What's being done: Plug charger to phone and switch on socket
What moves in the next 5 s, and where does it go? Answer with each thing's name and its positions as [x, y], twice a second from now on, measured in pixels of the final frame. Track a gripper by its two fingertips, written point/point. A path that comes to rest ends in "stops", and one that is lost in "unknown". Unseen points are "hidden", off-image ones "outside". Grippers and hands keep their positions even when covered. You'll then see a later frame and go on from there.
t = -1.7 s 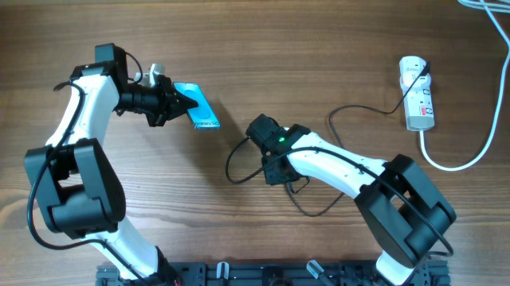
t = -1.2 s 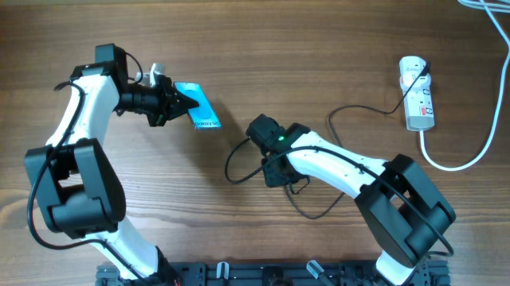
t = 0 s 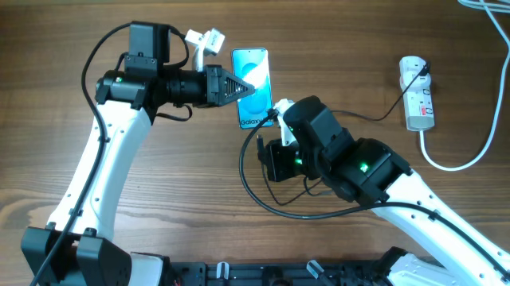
blue-screen Galaxy phone: [253, 88] [255, 88] [258, 88] [257, 87] [257, 87] [256, 87] [253, 85] [253, 94] [260, 114] [268, 127] [271, 129]
robot's left gripper: [252, 88]/[252, 88] [250, 85]/[251, 85] [257, 89]/[257, 89] [257, 88]/[257, 88] [256, 88]/[257, 88] [256, 88]/[256, 88] [253, 87]/[254, 87] [252, 94]/[252, 94] [261, 119]/[261, 119] [268, 127]/[269, 127] [272, 130]/[272, 130]
robot's right gripper: [261, 155]/[261, 155] [259, 153]/[260, 153] [261, 152]/[261, 152] [263, 148]/[264, 148] [264, 146]/[264, 146] [263, 144]/[263, 144] [260, 141]/[261, 140] [249, 151]/[289, 143] [252, 161]/[292, 155] [258, 154]/[298, 155] [260, 153]/[300, 155]

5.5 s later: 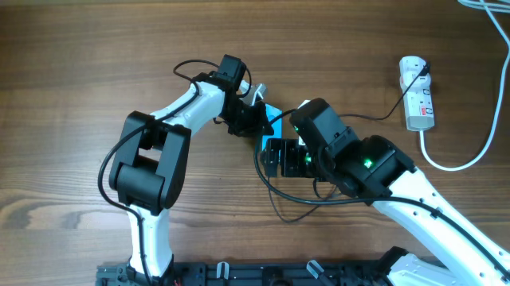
robot's left gripper: [270, 133]/[274, 133] [260, 136]/[270, 135] [257, 136]/[276, 134] [213, 133]/[247, 128] [178, 98]/[219, 89] stops
robot's right gripper: [263, 157]/[303, 159] [264, 159]/[305, 160] [272, 170]/[314, 171] [298, 153]/[340, 160] [432, 85]/[463, 116] [458, 74]/[486, 104] [442, 87]/[471, 112] [433, 90]/[460, 115] [431, 90]/[459, 115] [430, 92]/[457, 116] [427, 91]/[455, 115]

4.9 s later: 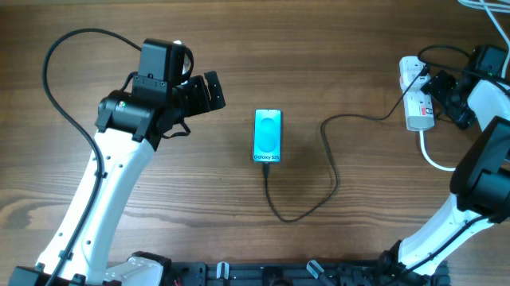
robot's right gripper: [429, 91]/[456, 116] [426, 94]/[453, 119] [447, 92]/[478, 122] [396, 98]/[437, 120] [391, 107]/[440, 119] [376, 115]/[422, 123] [376, 121]/[426, 121] [359, 148]/[405, 136] [355, 151]/[398, 141] [357, 150]/[399, 142] [360, 149]/[403, 143]

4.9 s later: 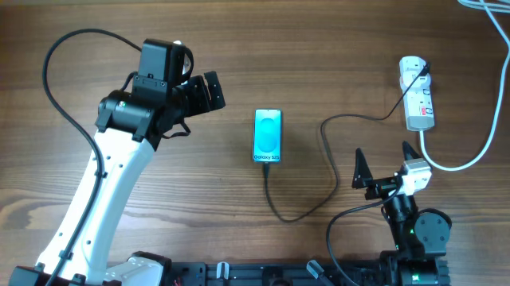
robot's left gripper: [178, 98]/[219, 89] [178, 98]/[219, 89] [178, 98]/[219, 89] [178, 98]/[219, 89] [164, 135]/[204, 125] [142, 150]/[183, 145] [150, 154]/[190, 157] [154, 146]/[193, 154] [135, 152]/[176, 150] [131, 151]/[175, 151] [131, 152]/[175, 151]

